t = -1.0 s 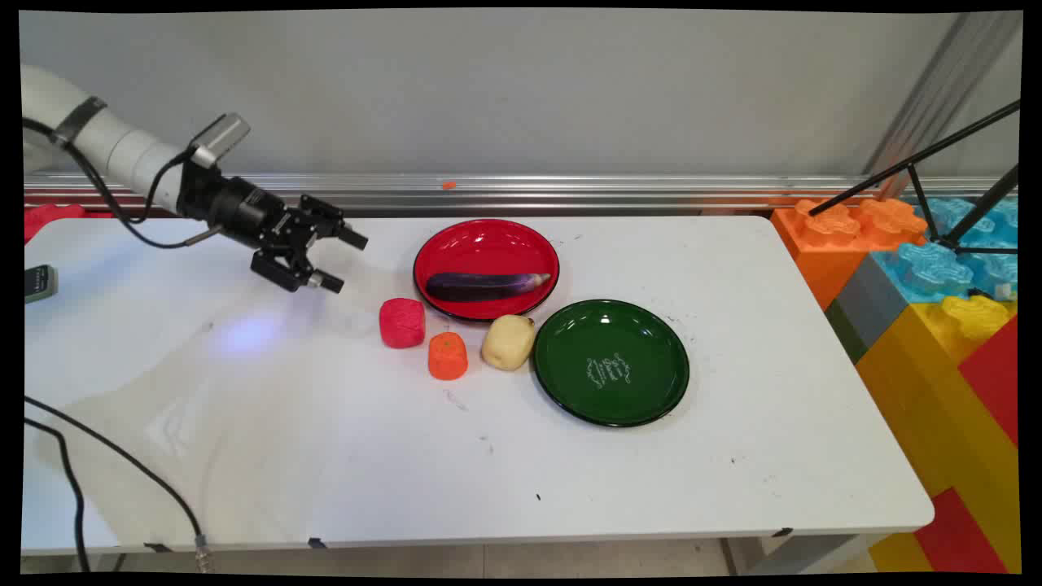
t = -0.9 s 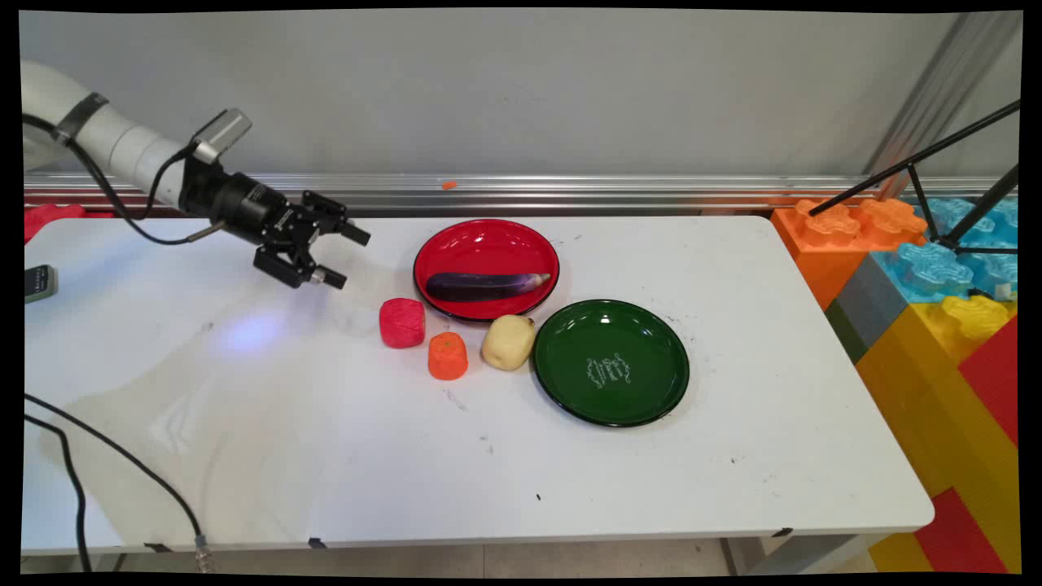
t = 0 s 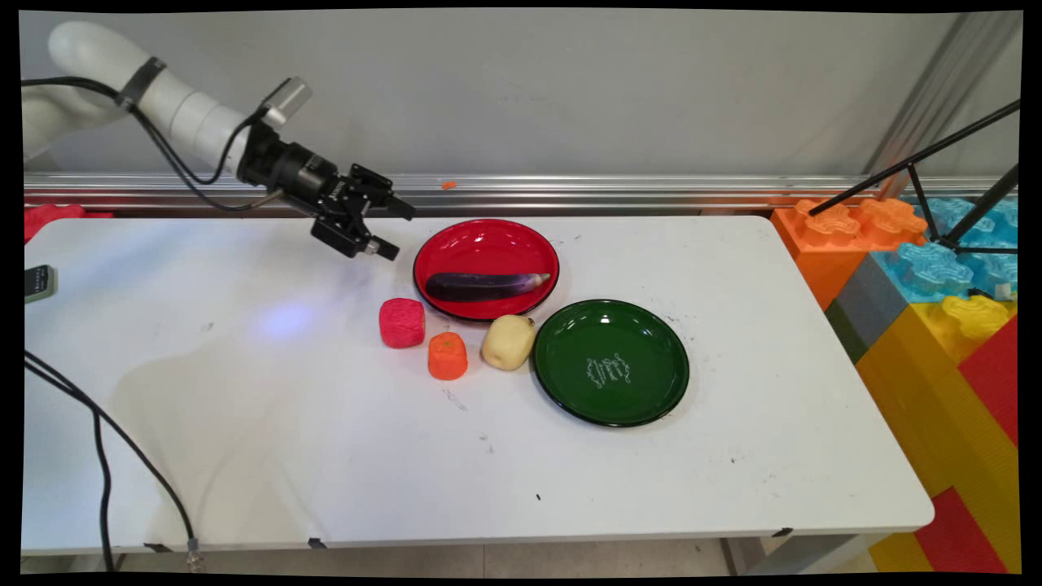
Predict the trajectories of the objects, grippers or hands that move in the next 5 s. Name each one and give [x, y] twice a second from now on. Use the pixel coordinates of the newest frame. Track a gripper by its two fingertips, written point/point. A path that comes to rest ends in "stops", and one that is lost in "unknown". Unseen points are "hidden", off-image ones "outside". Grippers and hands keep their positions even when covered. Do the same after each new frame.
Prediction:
purple eggplant: [484, 286] [484, 286] [484, 286] [484, 286] [484, 286] [484, 285] [487, 282] [490, 273] [492, 264] [485, 265] [451, 286]
black two-finger gripper: [412, 213]/[396, 254] [435, 225]/[422, 262] [458, 228]/[449, 265] [465, 241]/[456, 277] [469, 251]/[454, 287] [474, 260]/[458, 291] [479, 270]/[466, 288] [479, 263]/[470, 280] [478, 254]/[472, 273] [469, 255]/[463, 274] [434, 274]/[426, 296]

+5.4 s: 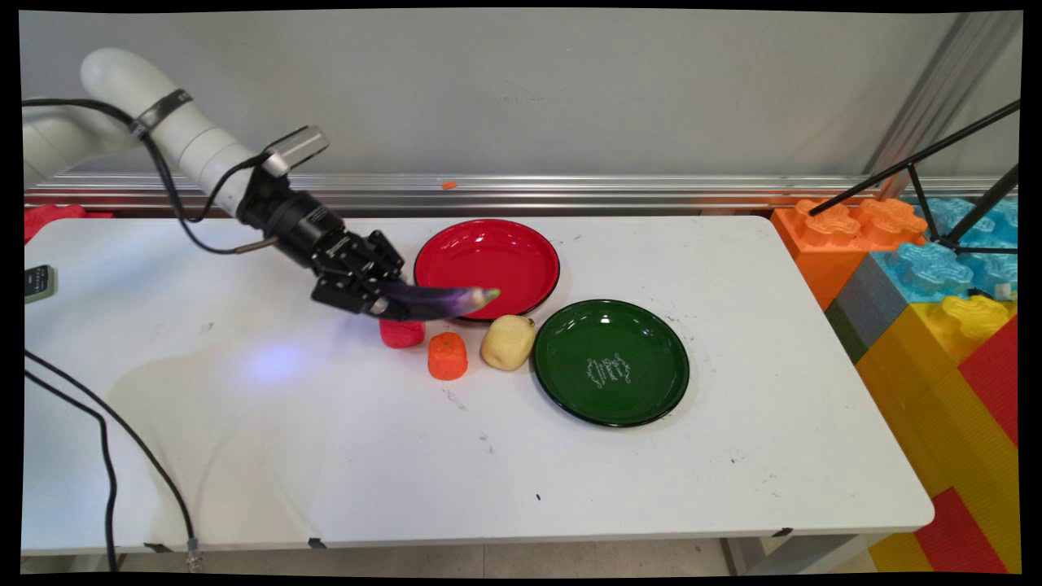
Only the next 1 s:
purple eggplant: [423, 303] [399, 338] [384, 360]
black two-finger gripper: [407, 290]/[396, 313] [384, 325]/[371, 348] [370, 347]/[357, 370]

